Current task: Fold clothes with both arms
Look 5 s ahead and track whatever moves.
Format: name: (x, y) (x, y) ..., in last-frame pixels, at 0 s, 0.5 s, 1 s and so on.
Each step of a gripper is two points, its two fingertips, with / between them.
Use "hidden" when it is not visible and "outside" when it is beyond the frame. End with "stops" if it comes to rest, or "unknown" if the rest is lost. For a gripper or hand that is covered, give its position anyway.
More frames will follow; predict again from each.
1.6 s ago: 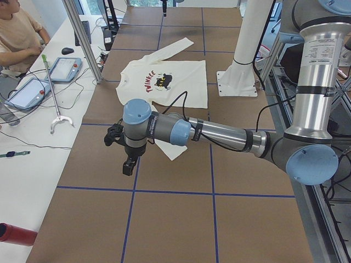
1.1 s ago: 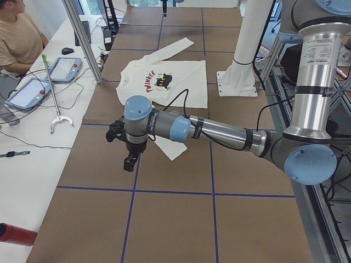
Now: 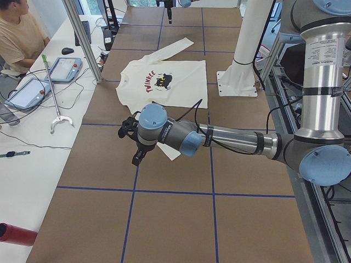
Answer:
robot's right gripper: (171, 24)/(171, 21) (179, 35)/(180, 32) (184, 36)/(186, 33) (186, 38)/(187, 34) (186, 39)/(187, 36) (186, 40)/(187, 38) (187, 40)/(187, 39) (175, 45)/(175, 45) (155, 62)/(155, 62) (152, 86)/(152, 86) (153, 94)/(156, 91)

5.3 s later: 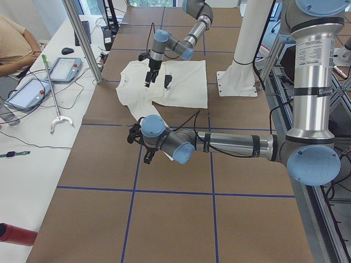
cream long-sleeved printed shirt: (159, 93) (159, 93) (159, 93) (159, 93) (159, 93) (159, 93) (159, 92) (159, 92) (159, 90) (160, 87) (160, 85)
robot's left gripper: (149, 159)/(157, 143) (158, 168)/(162, 152) (167, 160)/(168, 145) (173, 158)/(173, 144) (174, 157)/(174, 144) (173, 160)/(173, 148) (173, 156)/(173, 151) (176, 143)/(176, 143) (171, 119)/(171, 118) (156, 76)/(156, 75) (156, 54)/(156, 54)
robot's right gripper: (148, 88)/(153, 83) (148, 64)/(153, 61) (149, 61)/(153, 58) (150, 62)/(154, 59) (150, 63)/(154, 60) (151, 63)/(155, 60) (151, 64)/(155, 61) (151, 64)/(155, 61) (151, 62)/(154, 59) (153, 45)/(156, 43) (155, 34)/(157, 32)

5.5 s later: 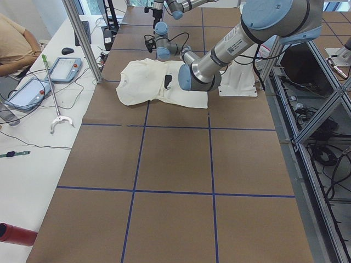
robot's left gripper: (160, 56)/(159, 52) (165, 64)/(162, 54) (173, 80)/(171, 70) (176, 87)/(175, 77) (176, 87)/(174, 77) (177, 87)/(175, 76) (177, 87)/(175, 76) (177, 87)/(175, 76) (181, 88)/(178, 78) (198, 100)/(194, 91) (205, 109)/(201, 101)
robot's right gripper: (155, 35)/(157, 33) (155, 38)/(158, 37) (170, 55)/(174, 53) (195, 65)/(199, 62) (203, 65)/(207, 61) (204, 64)/(208, 60) (203, 63)/(206, 61) (204, 63)/(205, 62) (204, 61)/(205, 61) stops

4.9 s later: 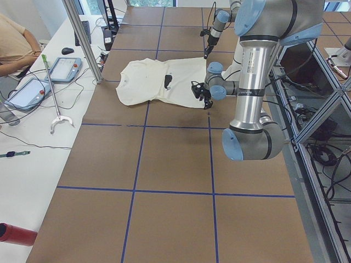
cream long-sleeved printed shirt: (161, 82) (161, 82) (161, 82) (161, 81) (162, 80) (167, 78) (162, 79) (155, 80) (153, 80) stops
robot's left gripper: (205, 109)/(201, 100) (206, 110)/(202, 103) (208, 110)/(205, 105) (207, 107)/(207, 106) (208, 99)/(208, 98) (213, 84)/(213, 83) (185, 84)/(185, 84) (161, 90)/(161, 89) (148, 93)/(148, 93) (141, 96)/(141, 96) (140, 96)/(140, 96)
robot's right gripper: (205, 59)/(205, 59) (205, 59)/(205, 59) (205, 59)/(205, 59) (205, 59)/(205, 59) (206, 57)/(206, 57) (207, 46)/(208, 46) (185, 50)/(185, 50) (163, 49)/(163, 49) (153, 51)/(153, 50) (149, 52)/(149, 52) (147, 52)/(148, 52)

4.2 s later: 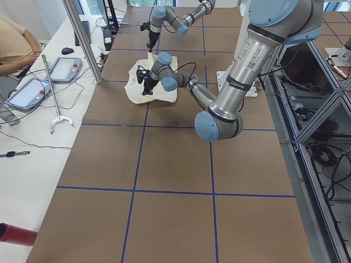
robot's left gripper: (144, 94)/(144, 94) (141, 97)/(141, 97) (140, 96)/(140, 93) (145, 99)/(144, 91) (157, 96)/(157, 86) (159, 95)/(159, 85) (160, 95)/(159, 84) (160, 96)/(160, 85) stops
robot's right gripper: (150, 52)/(151, 52) (148, 52)/(148, 52) (146, 53)/(148, 52) (148, 49)/(153, 45) (165, 47)/(171, 45) (172, 52)/(178, 50) (174, 56)/(180, 54) (175, 59)/(180, 56) (174, 61)/(179, 58) (173, 60)/(175, 60) (179, 54)/(179, 54)

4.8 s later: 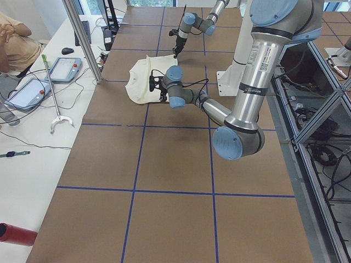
cream long-sleeved printed shirt: (152, 79) (165, 75) (177, 71) (190, 66) (190, 66) (190, 66) (189, 67) (186, 70) (183, 72) (174, 79) (164, 83)
robot's left gripper: (161, 99)/(160, 88) (161, 98)/(161, 87) (164, 95)/(163, 83) (176, 84)/(173, 73) (189, 85)/(185, 75) (193, 89)/(189, 80) (190, 89)/(187, 81) (188, 89)/(186, 84) (175, 90)/(175, 90) (148, 94)/(148, 94) (129, 90)/(129, 89)
robot's right gripper: (175, 58)/(175, 58) (190, 48)/(190, 48) (215, 47)/(215, 47) (205, 52)/(208, 49) (187, 50)/(191, 48) (184, 52)/(188, 49) (183, 53)/(188, 50) (183, 54)/(187, 51) (183, 55)/(187, 51) (182, 56)/(186, 53) (179, 59)/(183, 56)

